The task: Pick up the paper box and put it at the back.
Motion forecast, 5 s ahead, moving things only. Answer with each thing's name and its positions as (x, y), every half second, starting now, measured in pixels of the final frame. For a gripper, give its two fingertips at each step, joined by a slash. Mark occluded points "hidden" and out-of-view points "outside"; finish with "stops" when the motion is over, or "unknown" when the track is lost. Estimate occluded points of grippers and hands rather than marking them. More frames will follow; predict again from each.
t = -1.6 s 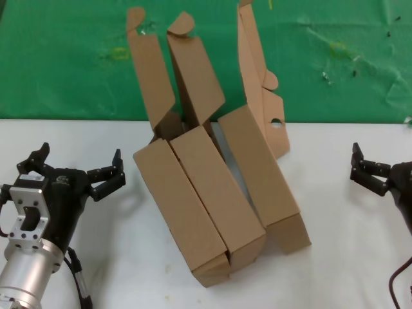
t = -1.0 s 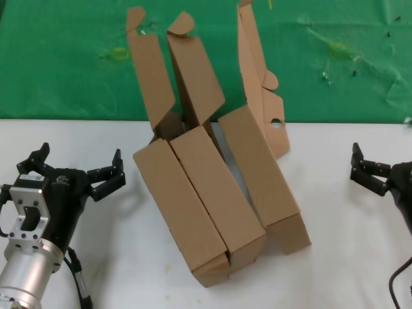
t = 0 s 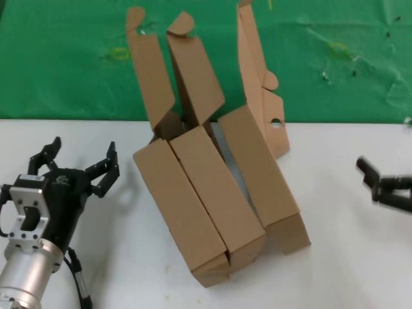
brown cardboard box with open lid: (265, 144) (265, 144) (265, 144) (265, 144) (267, 142) (280, 134) (306, 117) (337, 88) (344, 66) (333, 54) (320, 48)
left gripper: (58, 138)/(113, 143) (72, 136)/(102, 139) (83, 135)/(92, 136) stops
right gripper: (359, 160)/(411, 129) (335, 223)/(381, 175) (311, 273)/(350, 212) (287, 266)/(319, 215) (272, 250)/(300, 218) (279, 234)/(299, 220) (296, 215)/(314, 210) (331, 183)/(345, 178) (343, 152)/(352, 146) (336, 129)/(341, 121) (324, 113)/(326, 105)

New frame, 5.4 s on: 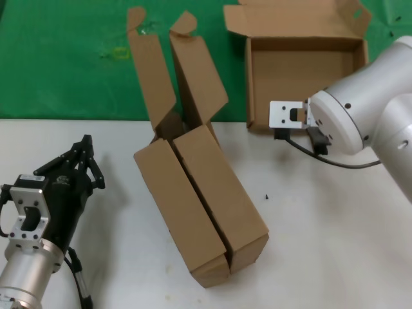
brown cardboard box with open lid: (304, 62) (303, 55) (302, 51) (300, 54) (299, 57) stops
left gripper: (86, 136)/(89, 136) (86, 136)/(89, 136) (86, 136)/(89, 136) (86, 136)/(89, 136) (86, 136)/(89, 136) (86, 136)/(89, 136) (86, 136)/(89, 136) (86, 136)/(89, 136) (81, 135)/(95, 136) (69, 138)/(103, 140) (58, 141)/(111, 145)
right gripper: (303, 128)/(304, 121) (300, 119)/(301, 112) (298, 114)/(299, 107) (296, 115)/(298, 108) (295, 116)/(296, 109) (290, 124)/(297, 95) (281, 115)/(306, 62) (254, 66)/(301, 16) (237, 75)/(283, 8) (246, 87)/(299, 29) (256, 98)/(314, 50)

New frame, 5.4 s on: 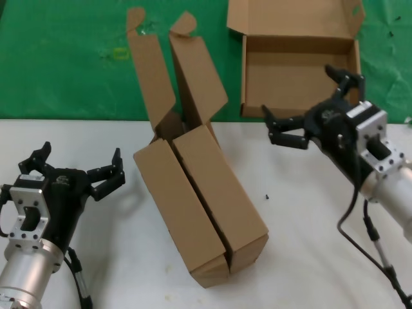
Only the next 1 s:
right gripper: (263, 107)/(326, 67) (319, 126)/(389, 108) (351, 143)/(411, 136)

